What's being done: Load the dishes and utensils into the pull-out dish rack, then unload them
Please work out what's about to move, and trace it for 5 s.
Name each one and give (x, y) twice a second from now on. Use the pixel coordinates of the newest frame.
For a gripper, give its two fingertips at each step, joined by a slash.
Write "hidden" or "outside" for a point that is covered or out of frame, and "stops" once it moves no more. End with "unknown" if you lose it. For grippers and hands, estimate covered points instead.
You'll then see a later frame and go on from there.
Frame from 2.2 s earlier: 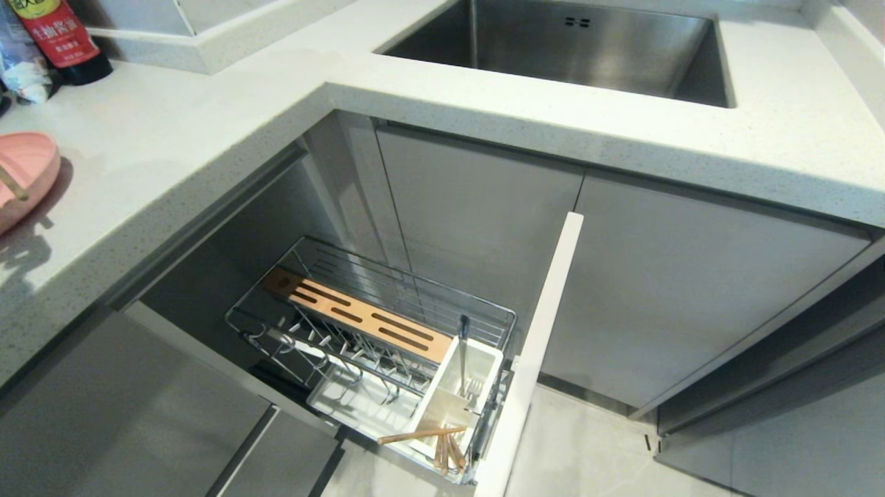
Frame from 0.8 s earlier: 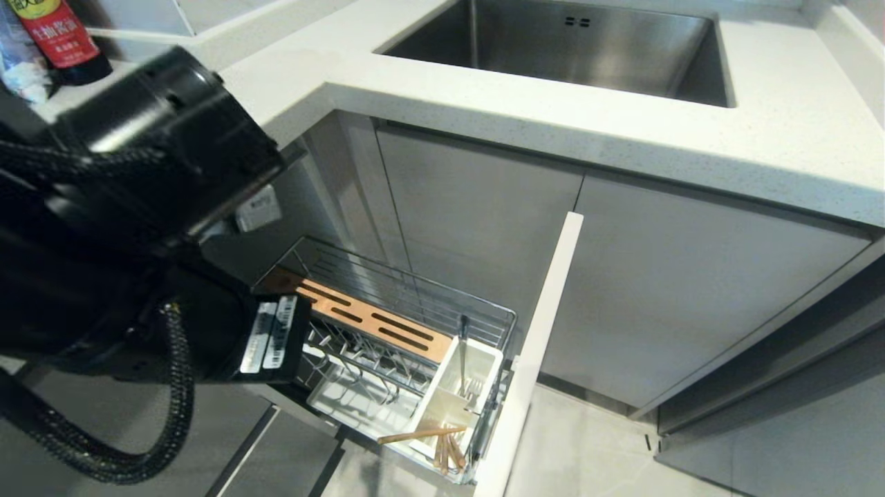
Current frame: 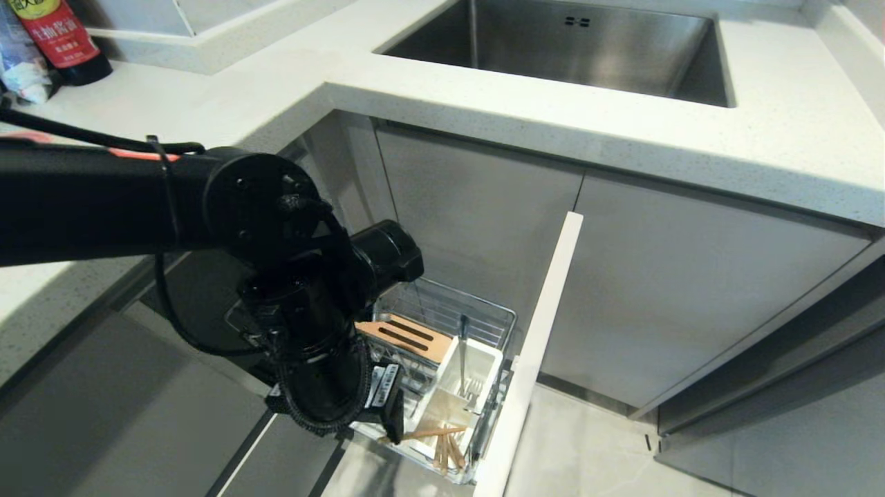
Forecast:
wooden chopstick: (422, 433) (422, 433) (422, 433) (422, 433) (423, 433) (415, 435) (386, 430) (318, 373) (152, 179) (11, 6) hidden
robot's left gripper: (322, 435)/(394, 446) (326, 451)/(405, 459) (338, 462)/(419, 469) (362, 461)/(416, 464) (402, 462)/(403, 462) (394, 468)/(395, 468) (357, 473)/(359, 473) (296, 440)/(298, 441) (85, 291)/(85, 290) outside outside

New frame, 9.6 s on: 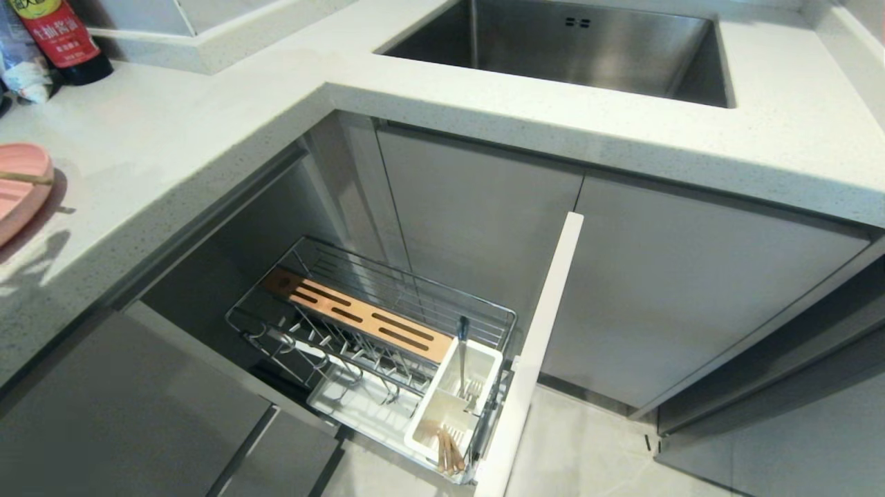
robot's left gripper: outside (198, 157)/(199, 155) (337, 342)/(339, 342) (391, 332)/(392, 332) (412, 330)/(413, 331) (437, 317)/(438, 318) (446, 321)/(449, 327) (440, 304)/(464, 343) (446, 312)/(477, 362) (451, 315)/(483, 368) (455, 311)/(489, 365)

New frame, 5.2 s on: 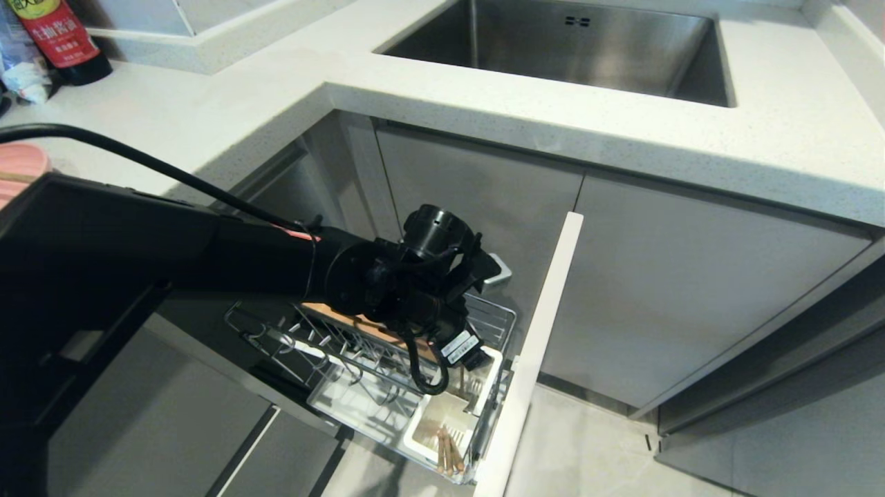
metal spoon: (463, 359) (463, 359) (461, 358) (457, 353) (456, 345) (445, 323) (435, 301) (420, 285) (393, 236) (339, 176) (180, 100)
pull-out dish rack: (401, 353) (401, 353) (395, 351) (387, 348) (386, 348) (385, 348) (379, 345) stops
robot's left gripper: (455, 310)/(489, 364) (460, 319)/(482, 354) (469, 331)/(474, 339) (467, 327)/(471, 334) (458, 309)/(459, 309) (449, 290)/(449, 291) (437, 270)/(438, 271) (431, 255)/(432, 256) (407, 217)/(408, 218) (321, 114)/(323, 114) outside

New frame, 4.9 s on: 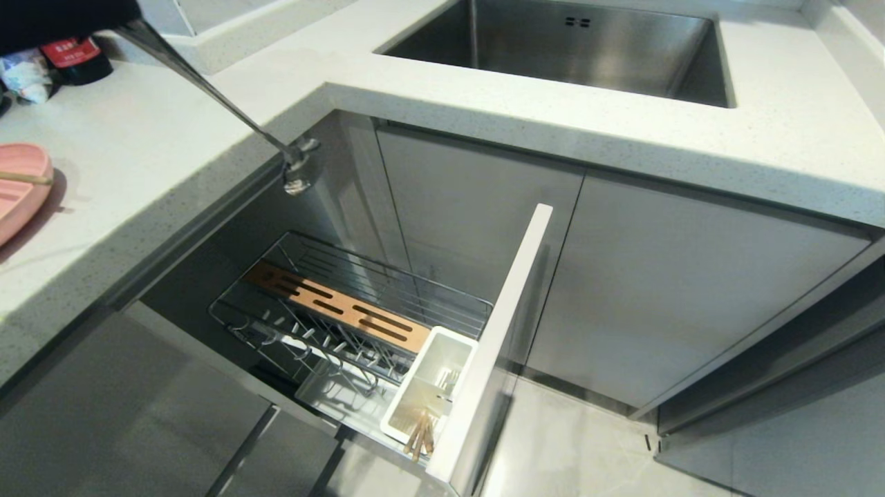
metal spoon: (221, 102) (66, 94) hidden hidden hidden hidden hidden hidden hidden hidden hidden
robot's left gripper: (128, 6)/(129, 6) outside outside outside outside outside outside outside outside outside outside

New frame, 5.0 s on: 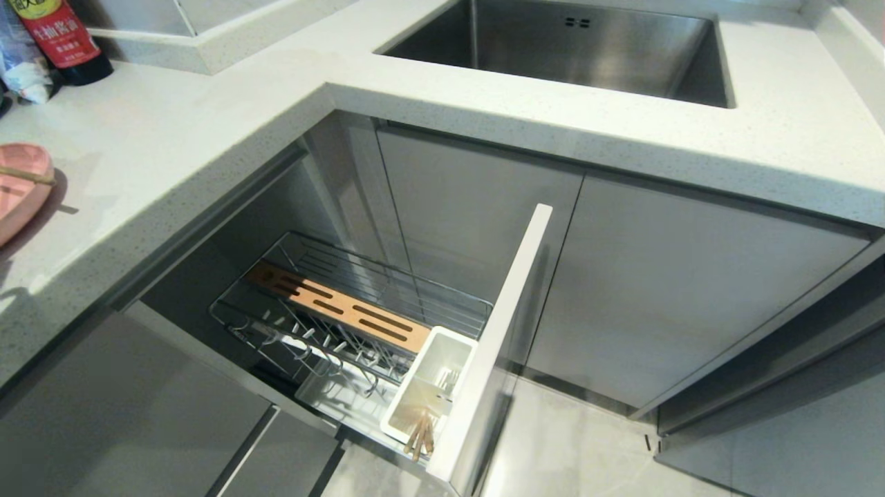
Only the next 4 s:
wooden chopstick: (25, 174) (26, 173) (27, 172) (32, 167) (39, 160) (40, 160) (39, 164) (32, 176) (28, 185)
metal spoon: hidden hidden hidden (9, 139) (21, 130) (21, 131) (24, 142) (31, 164) (36, 180)

